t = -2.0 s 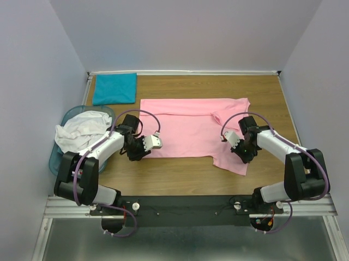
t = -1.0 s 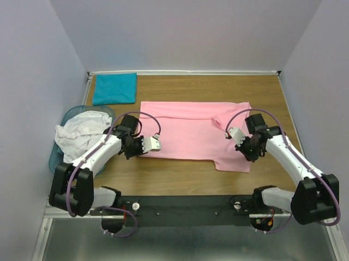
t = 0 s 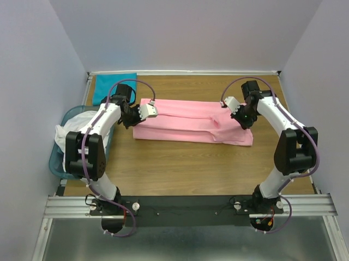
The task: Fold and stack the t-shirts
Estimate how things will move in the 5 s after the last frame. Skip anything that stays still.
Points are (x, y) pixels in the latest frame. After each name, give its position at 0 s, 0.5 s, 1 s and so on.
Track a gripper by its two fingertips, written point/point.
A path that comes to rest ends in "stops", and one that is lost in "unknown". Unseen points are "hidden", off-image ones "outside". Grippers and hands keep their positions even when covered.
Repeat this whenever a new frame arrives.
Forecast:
robot's left gripper: (136, 125)/(136, 125) (138, 122)/(138, 122) (140, 117)/(140, 117) (140, 116)/(140, 116) (137, 111)/(139, 116) (133, 118)/(136, 122) (137, 123)/(140, 127) (139, 122)/(142, 127) (193, 119)/(196, 124) (206, 131)/(210, 133) (210, 132)/(212, 133)
robot's right gripper: (244, 128)/(244, 128) (243, 125)/(243, 125) (243, 123)/(243, 123) (242, 122)/(242, 122) (241, 120)/(245, 115) (245, 133)/(249, 131) (243, 139)/(246, 138) (245, 135)/(249, 134) (239, 132)/(244, 132) stops

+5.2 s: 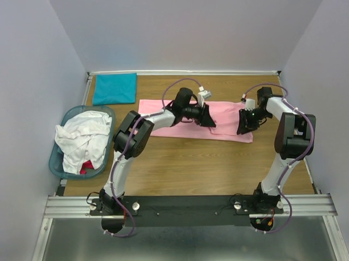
robot's left gripper: (215, 124)/(216, 125) (222, 116)/(222, 116) (218, 121)/(218, 122) (213, 125)/(213, 125) (216, 113)/(217, 115) (206, 131)/(209, 133) (207, 134)/(211, 136) (210, 134)/(212, 135) (212, 133)/(212, 133) (208, 119)/(208, 119) (204, 128)/(204, 128)
robot's right gripper: (237, 133)/(241, 134) (237, 135)/(241, 135) (237, 135)/(241, 135) (238, 135)/(241, 135) (237, 135)/(241, 135) (238, 133)/(243, 133) (237, 134)/(242, 135) (236, 133)/(239, 133) (237, 130)/(237, 130) (234, 122)/(234, 122) (230, 119)/(230, 119)

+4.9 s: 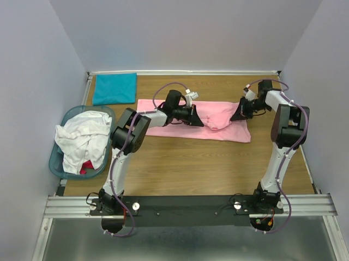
robot's left gripper: (204, 125)/(204, 125) (212, 133)/(212, 133) (212, 112)/(212, 112) (203, 130)/(204, 131) (210, 134)/(212, 134) (214, 127)/(216, 127) (209, 110)/(211, 110) (201, 110)/(204, 110) (220, 119)/(220, 119) (220, 129)/(220, 129) (218, 118)/(218, 118)
robot's right gripper: (231, 120)/(231, 120) (233, 116)/(233, 116) (233, 112)/(236, 115) (234, 112)/(237, 115) (237, 119)/(238, 119) (242, 130)/(242, 130) (242, 133)/(242, 133) (240, 128)/(240, 128) (239, 125)/(239, 125) (238, 127)/(238, 127) (238, 131)/(238, 131)

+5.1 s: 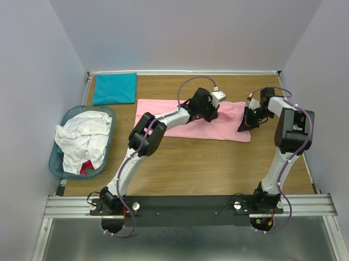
pink t-shirt: (194, 120) (197, 115) (201, 111) (204, 114) (214, 128) (227, 141) (227, 141) (222, 136) (205, 128) (196, 125) (195, 123)
robot's left gripper: (216, 116)/(216, 116) (198, 106)/(200, 107) (161, 96)/(164, 99) (156, 116)/(156, 116) (192, 169)/(192, 169) (189, 138)/(189, 139) (209, 124)/(209, 124) (203, 127)/(203, 127) (183, 113)/(183, 113) (180, 117)/(180, 117) (176, 116)/(176, 116)
robot's right gripper: (239, 131)/(239, 131) (240, 130)/(240, 130) (246, 100)/(246, 100) (247, 90)/(257, 90) (244, 105)/(252, 105) (226, 116)/(229, 116) (227, 114)/(233, 114) (234, 114)/(242, 113) (228, 117)/(234, 117) (212, 107)/(217, 107) (206, 106)/(210, 106)

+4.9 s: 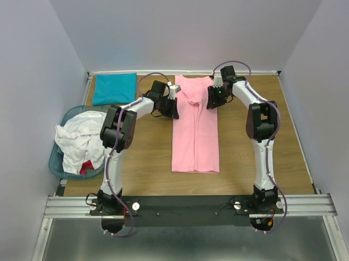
pink t-shirt: (195, 125) (194, 120) (194, 120) (194, 120) (194, 120) (194, 120) (194, 120) (194, 120) (195, 116) (194, 111) (193, 107)
robot's left gripper: (178, 117)/(178, 117) (173, 111)/(174, 111) (163, 76)/(174, 87) (163, 102)/(167, 121) (175, 164)/(172, 173) (176, 162)/(173, 170) (178, 162)/(177, 165) (176, 165)/(176, 165) (176, 147)/(176, 147) (176, 120)/(176, 120) (176, 107)/(176, 107)
robot's right gripper: (207, 109)/(211, 108) (203, 104)/(210, 103) (211, 72)/(226, 65) (215, 124)/(222, 109) (211, 169)/(210, 160) (211, 169)/(211, 160) (211, 168)/(211, 162) (213, 166)/(213, 166) (213, 151)/(213, 151) (212, 127)/(212, 127) (212, 113)/(212, 113)

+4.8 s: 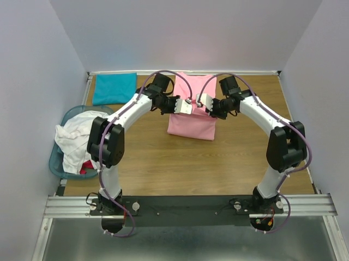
pink t-shirt: (194, 108) (193, 105) (192, 103) (192, 101) (192, 100) (191, 100) (190, 110) (189, 113) (189, 113) (192, 114) (194, 115)
robot's left gripper: (176, 111)/(176, 111) (176, 103)/(176, 103) (176, 99)/(176, 99) (177, 93)/(177, 95) (167, 84)/(170, 93) (171, 112)/(175, 116) (173, 135)/(175, 136) (188, 142)/(191, 146) (189, 146)/(192, 147) (181, 145)/(184, 145) (188, 142)/(191, 145)
robot's right gripper: (213, 116)/(213, 116) (211, 109)/(211, 109) (210, 105)/(210, 105) (209, 104)/(209, 102) (212, 94)/(216, 88) (201, 114)/(205, 113) (206, 132)/(210, 132) (198, 129)/(203, 132) (193, 137)/(198, 144) (198, 140)/(201, 147) (201, 131)/(204, 136)

